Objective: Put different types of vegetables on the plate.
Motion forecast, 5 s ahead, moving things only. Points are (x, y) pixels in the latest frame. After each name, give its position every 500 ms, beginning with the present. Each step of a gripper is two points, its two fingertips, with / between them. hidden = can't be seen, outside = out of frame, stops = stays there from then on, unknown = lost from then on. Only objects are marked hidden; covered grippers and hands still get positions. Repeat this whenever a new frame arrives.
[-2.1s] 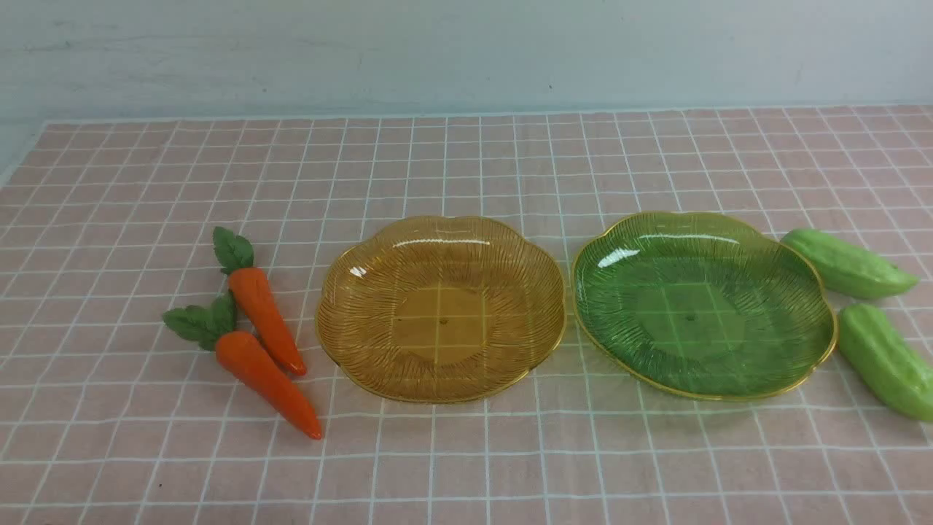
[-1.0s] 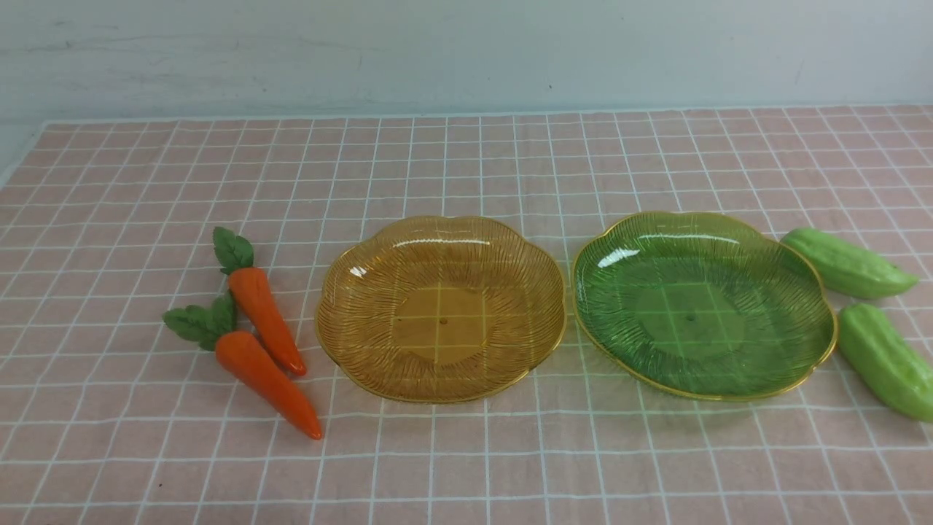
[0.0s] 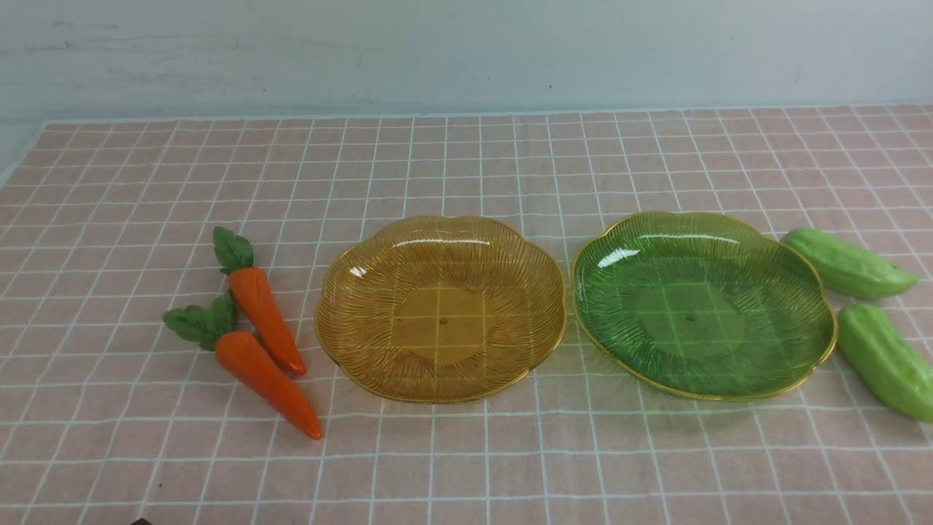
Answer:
green toy gourd: (888, 360) (888, 360) (888, 360) (888, 360) (888, 360) (914, 340) (679, 264) (649, 308) (628, 314) stops
green toy gourd: (847, 264) (847, 264) (847, 264) (847, 264) (847, 264) (847, 264) (847, 264) (847, 264) (846, 263) (846, 237) (844, 184)
robot's left gripper: outside (47, 471)/(47, 471) (235, 450)/(235, 450) (270, 445)/(270, 445) (268, 444)/(270, 443) (269, 445)/(270, 444) (269, 445)/(270, 444) (272, 443)/(273, 442) (272, 443)/(273, 442) (272, 443)/(273, 442) (249, 429)/(260, 427)
robot's right gripper: outside outside (922, 391)/(922, 391) outside (871, 385)/outside (914, 384)/outside (651, 315)/(689, 309) (773, 251)/(848, 233) (835, 307)/(890, 283) (874, 298)/(910, 280) (775, 251)/(815, 253)

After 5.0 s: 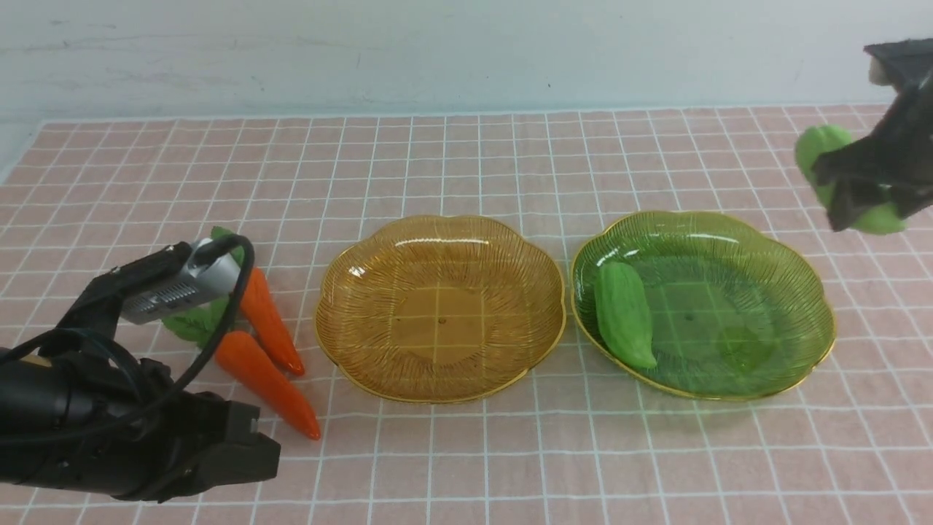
orange toy carrot: (251, 366) (251, 366) (251, 366) (250, 367) (244, 368) (287, 325) (397, 270) (434, 290) stops
orange toy carrot: (257, 300) (257, 300) (257, 300) (257, 301) (266, 300) (282, 295) (281, 296) (281, 296) (277, 279) (311, 238) (376, 261)
green toy gourd: (848, 179) (780, 244) (712, 309) stops
robot's left gripper: (252, 430)/(261, 428) (209, 407)/(262, 388) (225, 367)/(268, 335) (236, 372)/(278, 343) (242, 372)/(263, 359) (242, 316)/(263, 309) (394, 252)/(421, 244) (301, 211)/(355, 199) (260, 287)/(294, 276) (290, 187)/(311, 186) (382, 240)/(419, 245)
robot's right gripper: (795, 242)/(836, 242) (696, 317)/(772, 311) (697, 270)/(768, 265) (698, 273)/(765, 268) (698, 273)/(764, 268) (698, 274)/(764, 268) (697, 274)/(764, 268) (702, 274)/(769, 267) (703, 274)/(769, 267) (704, 274)/(769, 267) (817, 253)/(819, 253)

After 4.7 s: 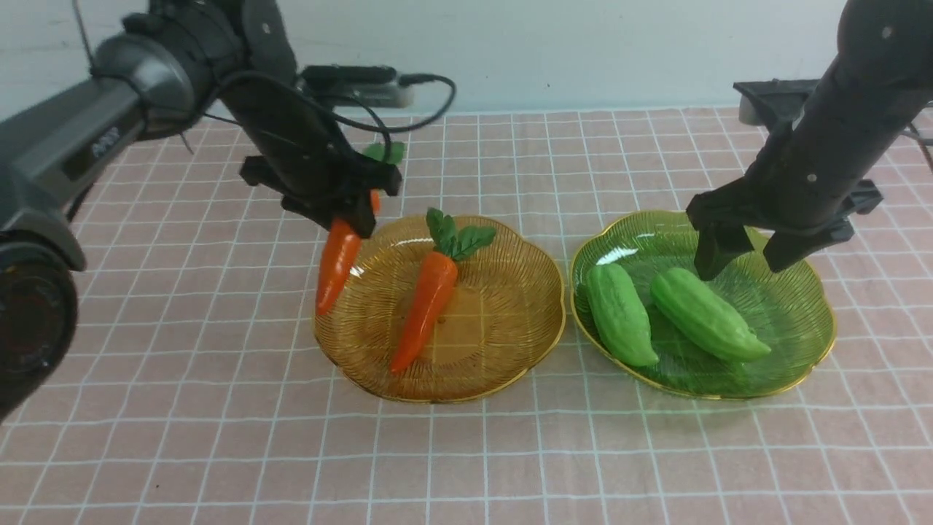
orange toy carrot: (353, 229) (388, 277) (399, 293) stops
robot's left gripper: (363, 224)/(384, 225) (381, 238)/(419, 244) (382, 212)/(421, 218) (380, 226)/(403, 230) (394, 185)/(394, 185) (383, 139)/(383, 139) (329, 121)/(329, 121) (91, 328)/(91, 328) outside outside (31, 498)/(31, 498)
robot's right gripper: (700, 268)/(747, 264) outside outside outside outside outside outside stops

